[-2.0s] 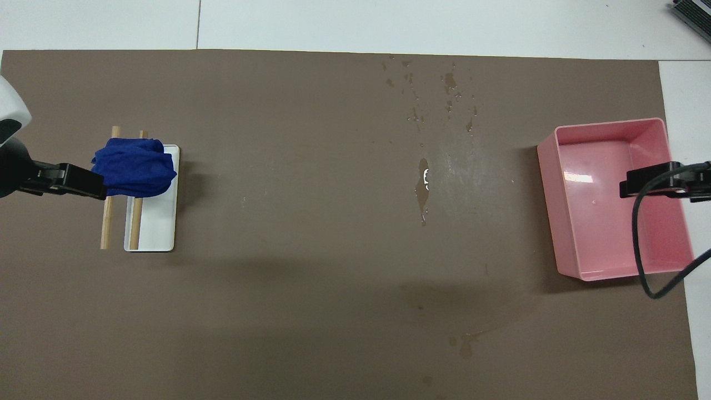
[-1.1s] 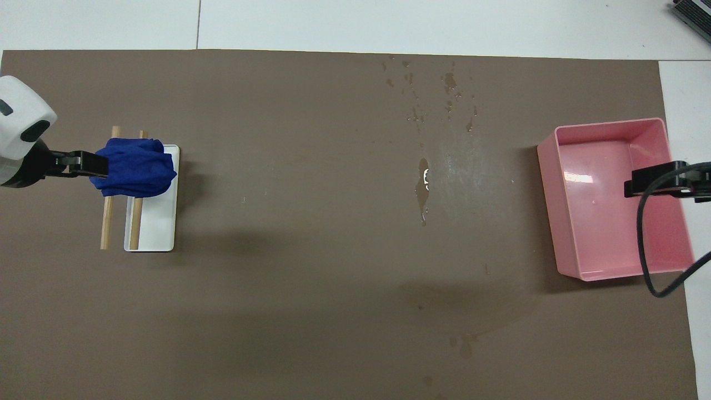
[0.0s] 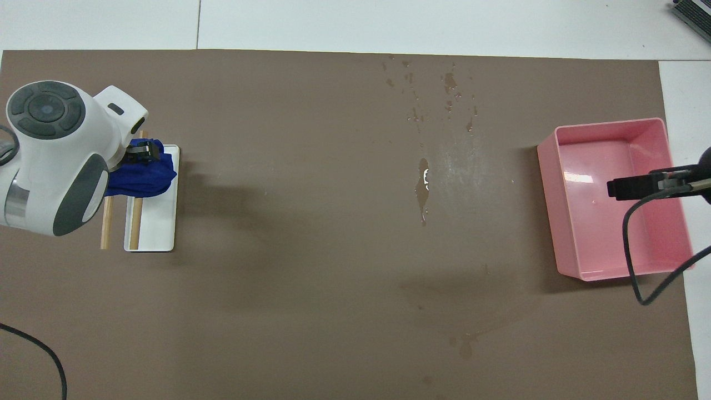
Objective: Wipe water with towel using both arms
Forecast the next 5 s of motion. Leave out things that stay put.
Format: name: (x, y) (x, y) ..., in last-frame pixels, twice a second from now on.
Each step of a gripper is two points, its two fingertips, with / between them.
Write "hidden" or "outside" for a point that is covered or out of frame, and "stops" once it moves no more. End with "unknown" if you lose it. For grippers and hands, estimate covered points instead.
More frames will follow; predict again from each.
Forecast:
blue towel: (134, 168) (134, 169) (176, 166) (257, 161) (353, 164) (367, 176) (367, 177) (365, 184) (374, 206) (423, 217) (487, 203)
robot's left gripper: (134, 162)/(100, 166) (119, 163)/(101, 165) (143, 156)/(137, 159) (229, 148)/(227, 156) (329, 152)/(329, 160) (355, 165)/(356, 174) (355, 170)/(356, 179) (359, 172)/(360, 186) (328, 142)/(315, 195) (245, 143)/(200, 172) (168, 170)/(107, 174)
robot's right gripper: (665, 178)/(606, 189) (640, 205)/(586, 189) (569, 203)/(543, 155) (450, 211)/(433, 159) (399, 199)/(394, 146) (368, 204)/(362, 154) (365, 192)/(362, 161) (366, 187)/(364, 169) (377, 214)/(370, 202) (427, 228)/(415, 222) (491, 211)/(480, 209)

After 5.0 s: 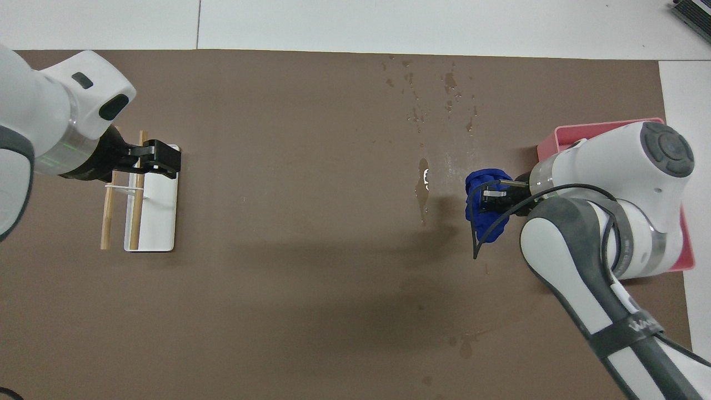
blue towel: (488, 203) (444, 207) (434, 189) (425, 157) (422, 148) (422, 162) (421, 182) (429, 211) (441, 228) (439, 209) (428, 181)
robot's left gripper: (169, 170)/(109, 174) (114, 181)/(54, 178) (102, 197)/(42, 192) stops
robot's right gripper: (492, 211)/(481, 209) (435, 216)/(424, 213) (437, 195)/(427, 192) (426, 163)/(416, 160) (423, 153)/(413, 150) (424, 168)/(414, 165) (424, 188)/(414, 184) (435, 223)/(425, 219) (447, 232)/(436, 228) (445, 214)/(436, 209) (431, 188)/(422, 183)

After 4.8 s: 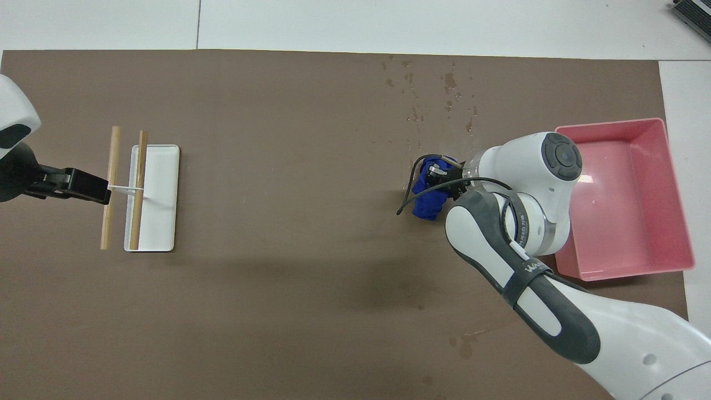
blue towel: (433, 188) (416, 166) (422, 153) (470, 143) (547, 142) (601, 155) (610, 171) (601, 178) (592, 181) stops
robot's right gripper: (437, 193)/(428, 188) (415, 170)/(406, 164) (418, 158)/(409, 154) (472, 144)/(460, 141) (592, 148)/(579, 149) (641, 160)/(628, 162) (626, 177)/(614, 180) (655, 165)/(616, 174) outside/(662, 156) outside/(665, 175) (694, 186)/(632, 200)

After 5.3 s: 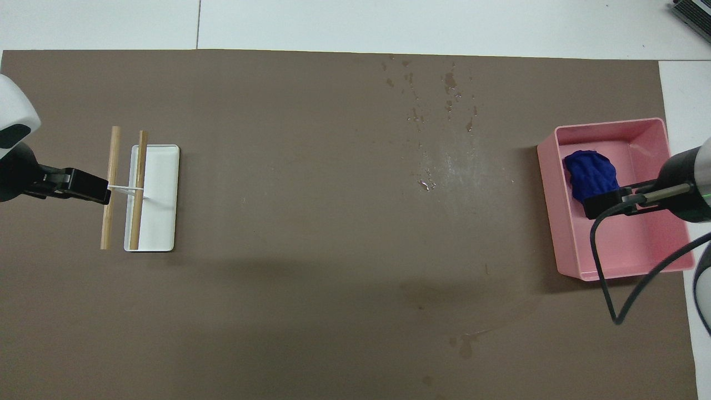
robot's right gripper: (653, 197)/(590, 209) (677, 186)/(614, 194) (669, 157)/(607, 167) (681, 157)/(619, 166) (680, 159)/(619, 168) (678, 160)/(617, 170) (678, 164)/(617, 173) (683, 167)/(620, 175) stops

